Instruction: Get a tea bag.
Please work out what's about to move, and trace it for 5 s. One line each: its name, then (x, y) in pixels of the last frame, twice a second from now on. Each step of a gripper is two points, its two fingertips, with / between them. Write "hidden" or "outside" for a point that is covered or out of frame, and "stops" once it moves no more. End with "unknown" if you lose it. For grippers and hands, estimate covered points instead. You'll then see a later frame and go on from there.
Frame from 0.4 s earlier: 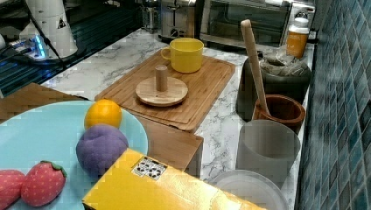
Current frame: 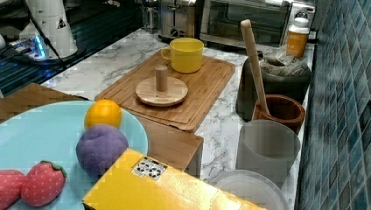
translucent tea bag: (283, 57) (283, 57) (283, 57) (283, 57) (283, 57) (283, 57) (283, 57) (283, 57) (284, 57) (286, 57) (283, 43)
black robot gripper: outside outside outside (239, 18)/(249, 10) (251, 16)/(274, 10) (259, 24)/(284, 18) (263, 39)/(282, 30) (267, 55)/(280, 43) (271, 62)/(280, 51) (276, 57)/(282, 52) (275, 42)/(280, 38)

